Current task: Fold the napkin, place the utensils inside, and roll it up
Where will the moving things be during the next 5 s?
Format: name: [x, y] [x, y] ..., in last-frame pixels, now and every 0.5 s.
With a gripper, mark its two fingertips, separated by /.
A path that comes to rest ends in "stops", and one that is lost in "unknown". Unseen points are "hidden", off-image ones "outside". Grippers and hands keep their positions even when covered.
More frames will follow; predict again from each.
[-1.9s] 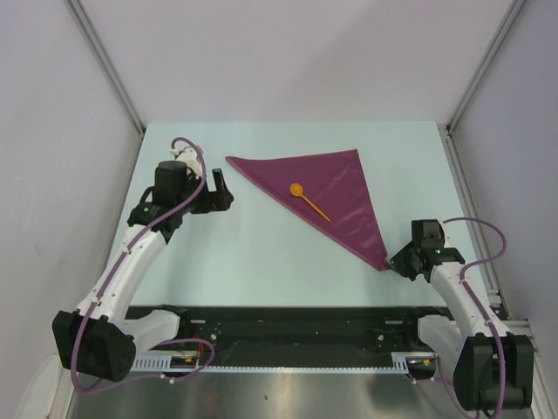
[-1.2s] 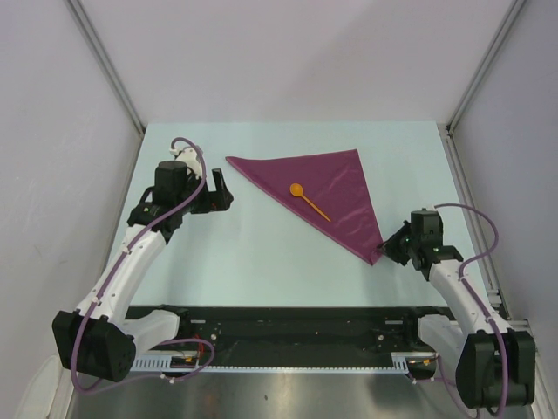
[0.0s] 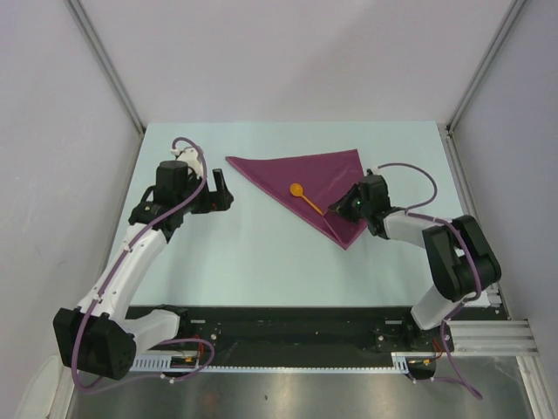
robot's left gripper: [203, 200]/[231, 198] [202, 200]/[230, 198] [202, 200]/[230, 198] [202, 201]/[230, 198] [202, 201]/[230, 199] [203, 201]/[231, 198] [212, 194]/[238, 187] [223, 178]/[239, 166] [224, 165]/[233, 155] [228, 162]/[232, 156] [229, 160]/[230, 159]
robot's right gripper: [329, 208]/[329, 208] [311, 197]/[311, 197] [301, 185]/[301, 185] [295, 185]/[295, 185] [290, 188]/[290, 188] [285, 189]/[290, 192] [291, 178]/[299, 182] [337, 167]/[346, 168] [347, 173]/[357, 176] [349, 176]/[359, 178] [350, 176]/[360, 179]

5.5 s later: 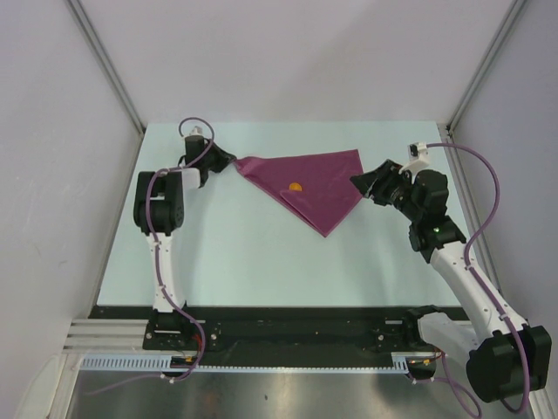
maroon cloth napkin: [315, 185] [317, 186] [320, 188] [323, 189] stops
robot's left gripper: [235, 157]/[235, 157] [265, 149]/[265, 149] [312, 182]/[312, 182] [327, 197]/[327, 197] [330, 214]/[330, 214] [331, 222]/[331, 222] [327, 224]/[336, 230] [306, 202]/[320, 207] [263, 191]/[275, 190] [272, 194]/[280, 192] [277, 198]/[278, 197]
robot's right gripper: [352, 178]/[361, 181] [352, 182]/[362, 186] [353, 185]/[362, 188] [354, 188]/[363, 191] [354, 189]/[364, 192] [354, 191]/[363, 194] [353, 196]/[363, 199] [356, 204]/[365, 210] [352, 212]/[360, 218] stops

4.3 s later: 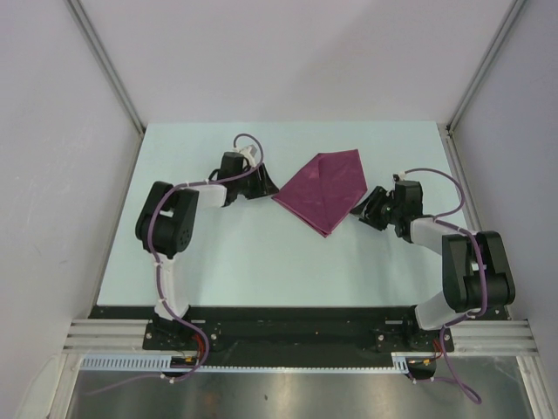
maroon cloth napkin: [325, 192] [325, 192] [324, 193] [313, 198] [303, 204] [299, 207] stops
robot's left gripper: [269, 193]/[279, 191] [276, 197]/[280, 196] [278, 199]/[278, 199] [265, 219]/[265, 219] [251, 231]/[260, 228] [237, 229]/[257, 221] [235, 227]/[256, 220] [235, 227]/[256, 220] [236, 228]/[256, 222] [240, 230]/[257, 224] [247, 232]/[260, 228]
robot's right gripper: [352, 211]/[359, 217] [352, 211]/[360, 217] [353, 209]/[362, 215] [341, 219]/[350, 223] [319, 242]/[330, 245] [312, 253]/[322, 256] [314, 255]/[316, 256] [317, 249]/[317, 249] [328, 241]/[328, 241] [328, 243]/[328, 243] [325, 243]/[335, 246]

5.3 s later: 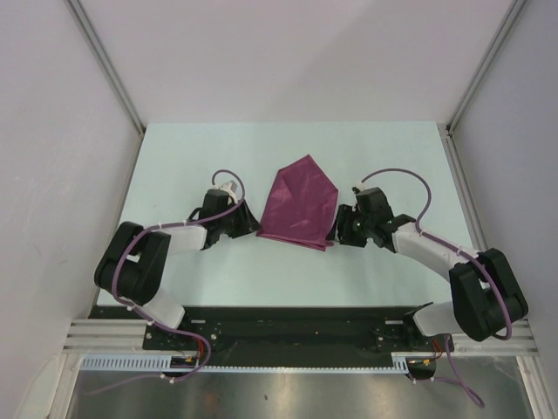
maroon cloth napkin: [299, 205] [299, 205] [299, 205] [299, 206] [298, 207] [298, 207] [298, 208] [297, 209] [294, 213] stops
robot's left gripper: [253, 230]/[261, 227] [257, 231]/[263, 230] [260, 233]/[262, 232] [262, 238]/[262, 238] [261, 235]/[261, 235] [261, 233]/[261, 233] [259, 232]/[259, 232] [259, 231]/[259, 231] [242, 230]/[258, 223] [228, 237]/[247, 232] [251, 252]/[268, 251]
robot's right gripper: [327, 238]/[339, 241] [322, 225]/[335, 226] [317, 226]/[331, 226] [284, 240]/[300, 230] [264, 249]/[279, 233] [264, 243]/[278, 229] [281, 238]/[294, 229] [289, 240]/[290, 239] [283, 244]/[283, 244] [280, 245]/[280, 245] [281, 250]/[281, 250]

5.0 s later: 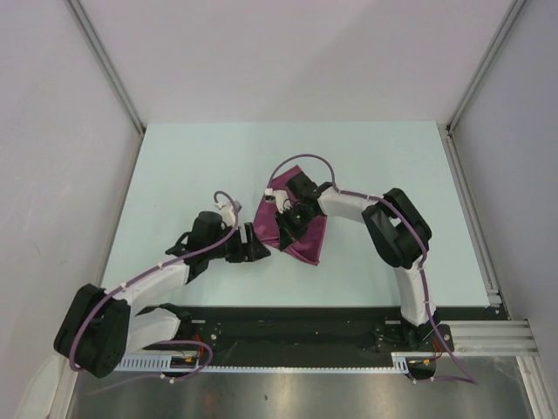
robot's left gripper: [252, 253]/[269, 253] [265, 248]/[280, 246] [264, 239]/[280, 237] [264, 233]/[280, 232] [266, 233]/[281, 231] [269, 232]/[283, 231] [258, 237]/[274, 234] [255, 238]/[271, 235] [248, 239]/[263, 235] [231, 236]/[247, 228] [240, 242]/[253, 236]
robot's right gripper: [281, 250]/[281, 250] [281, 251]/[281, 251] [281, 251]/[281, 251] [281, 251]/[281, 251] [279, 249]/[284, 247] [281, 247]/[290, 243] [273, 249]/[282, 244] [270, 248]/[280, 243] [270, 247]/[279, 242] [269, 256]/[278, 251] [270, 255]/[279, 250]

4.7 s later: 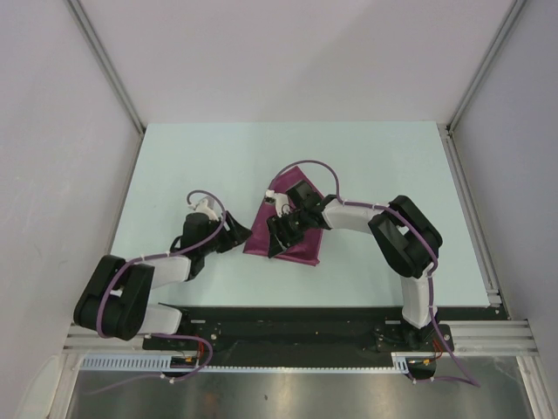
robot's left gripper: [237, 239]/[251, 232] [240, 244]/[253, 238] [240, 249]/[251, 244] [246, 250]/[252, 247] [250, 251]/[250, 251] [248, 253]/[248, 253] [247, 249]/[247, 249] [245, 247]/[245, 247] [244, 245]/[244, 245] [239, 243]/[247, 237] [222, 239]/[239, 230]
robot's right gripper: [269, 256]/[278, 251] [271, 254]/[280, 249] [271, 252]/[280, 247] [267, 243]/[276, 236] [263, 260]/[275, 248] [252, 258]/[266, 242] [251, 265]/[265, 248] [264, 250]/[279, 236] [279, 254]/[289, 244] [281, 255]/[281, 255] [275, 251]/[275, 251]

